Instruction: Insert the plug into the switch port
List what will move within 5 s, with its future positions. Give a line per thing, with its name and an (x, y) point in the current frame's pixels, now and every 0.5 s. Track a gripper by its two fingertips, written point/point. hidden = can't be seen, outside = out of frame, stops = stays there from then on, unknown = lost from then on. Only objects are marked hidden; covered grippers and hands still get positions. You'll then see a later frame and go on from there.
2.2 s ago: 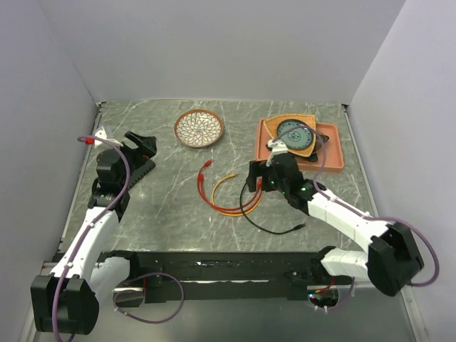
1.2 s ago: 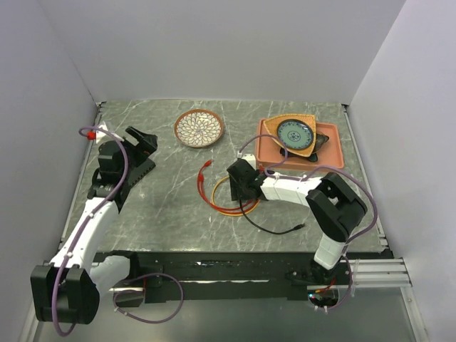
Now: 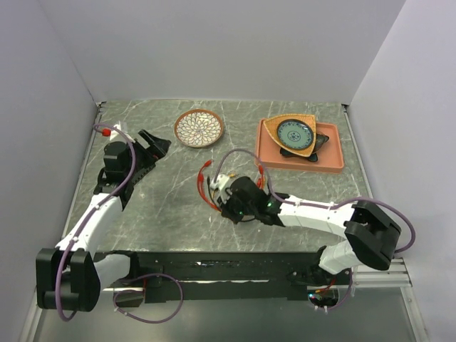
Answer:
black cable: (240, 205) (244, 212) (243, 211) (240, 207) (234, 201) (231, 200) (232, 201) (233, 200) (235, 199) (237, 196) (239, 196)
robot's left gripper: (153, 151)/(169, 141) (164, 169)/(177, 160) (163, 169)/(177, 160) (161, 171)/(175, 161) (173, 170)/(185, 163) (193, 172)/(203, 169) (194, 172)/(203, 169) (200, 171)/(205, 170) (207, 171)/(208, 171) (210, 170)/(210, 170) (212, 171)/(212, 171)
robot's right gripper: (223, 214)/(223, 214) (217, 225)/(228, 208) (209, 212)/(217, 204) (214, 209)/(214, 209) (213, 201)/(213, 201) (211, 203)/(211, 203) (214, 203)/(214, 203) (216, 201)/(216, 201) (214, 204)/(220, 197) (220, 184)/(231, 173) (214, 186)/(218, 178)

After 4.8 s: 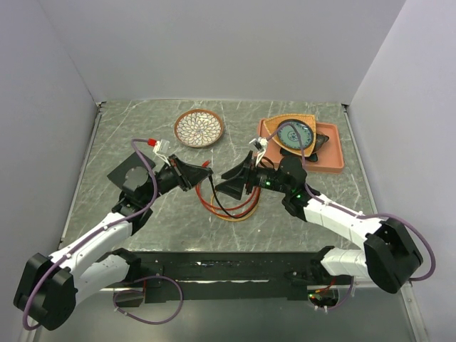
black network switch: (131, 171) (131, 171) (131, 171) (131, 171) (131, 171) (131, 171) (131, 171) (131, 171) (132, 172) (138, 182) (145, 193)
black cable: (239, 195) (239, 196) (239, 197) (245, 198) (259, 199) (272, 202) (270, 204) (267, 204) (268, 205) (267, 205) (261, 207)
robot's left gripper: (211, 170)/(211, 170) (213, 172)/(214, 172) (214, 172)/(214, 172) (206, 168)/(215, 172) (195, 168)/(210, 168) (182, 156)/(202, 150) (138, 158)/(155, 143) (125, 152)/(141, 138) (122, 162)/(140, 151) (131, 171)/(148, 159) (143, 173)/(161, 160)
robot's right gripper: (215, 186)/(221, 176) (212, 185)/(214, 180) (211, 181)/(211, 180) (215, 183)/(215, 183) (224, 190)/(224, 190) (231, 187)/(231, 187) (231, 190)/(232, 190) (231, 194)/(232, 194) (233, 197)/(234, 196) (233, 197)/(233, 197) (228, 200)/(228, 200)

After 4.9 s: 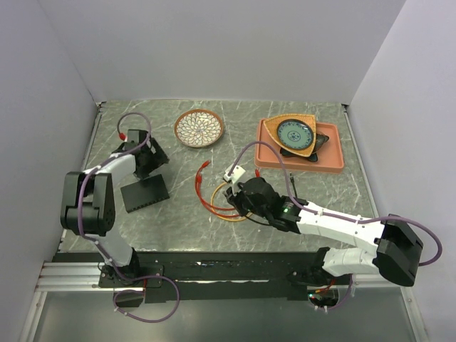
black network switch: (145, 193) (145, 193) (152, 192) (176, 189) (182, 188) (182, 188) (183, 189) (186, 195) stops
black cable: (264, 207) (248, 205) (246, 205) (242, 207) (242, 209) (242, 211) (245, 210) (247, 208) stops
red cable: (222, 194) (222, 194) (225, 194) (232, 194) (234, 194) (234, 194) (235, 194) (239, 191) stops
red cable: (228, 195) (228, 195) (230, 195) (235, 193) (237, 193) (237, 193) (238, 193) (242, 190) stops
yellow cable: (233, 202) (233, 202) (234, 202) (237, 201) (239, 201) (239, 201) (239, 201) (244, 198) stops
robot's left gripper: (148, 174)/(165, 162) (110, 190)/(123, 170) (123, 198)/(134, 179) (152, 196)/(159, 186) (154, 188)/(160, 182) (155, 172)/(163, 167) (166, 180)/(173, 175) (169, 189)/(176, 185) (166, 191)/(173, 185) (162, 193)/(169, 188) (161, 194)/(167, 189)
robot's right gripper: (229, 200)/(230, 199) (213, 199)/(213, 199) (210, 200)/(210, 200) (206, 203)/(206, 203) (206, 206)/(206, 206) (202, 214)/(202, 214) (211, 208)/(212, 207) (217, 204)/(217, 204) (212, 203)/(213, 203) stops

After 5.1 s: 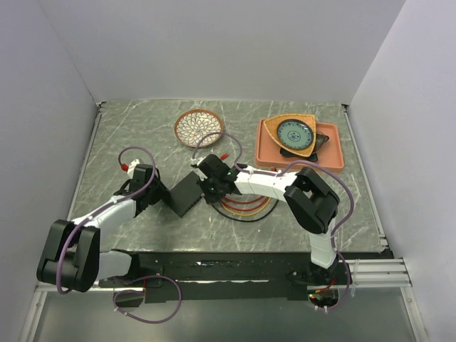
robot's left gripper: (161, 195)/(167, 189) (157, 197)/(166, 191) (158, 179)/(176, 170) (169, 178)/(183, 171) (171, 187)/(185, 180) stops
robot's right gripper: (209, 202)/(209, 201) (207, 201)/(208, 200) (214, 207)/(214, 207) (207, 208)/(207, 208) (203, 213)/(203, 213) (201, 213)/(201, 213) (199, 211)/(199, 211) stops

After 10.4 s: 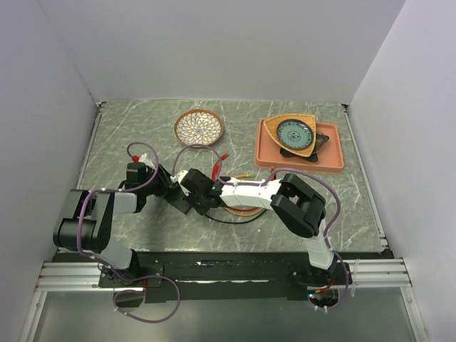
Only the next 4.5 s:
robot's left gripper: (177, 186)/(182, 182) (181, 185)/(186, 183) (183, 186)/(187, 183) (183, 186)/(187, 184) (184, 186)/(188, 184) (185, 185)/(189, 183) (186, 183)/(190, 181) (179, 184)/(182, 181) (173, 189)/(180, 183) (165, 193)/(176, 183)
robot's right gripper: (198, 209)/(198, 208) (201, 209)/(201, 208) (203, 209)/(203, 209) (203, 209)/(203, 209) (203, 209)/(204, 208) (204, 208)/(204, 208) (204, 208)/(205, 208) (199, 208)/(200, 207) (194, 206)/(197, 202) (197, 211)/(207, 199)

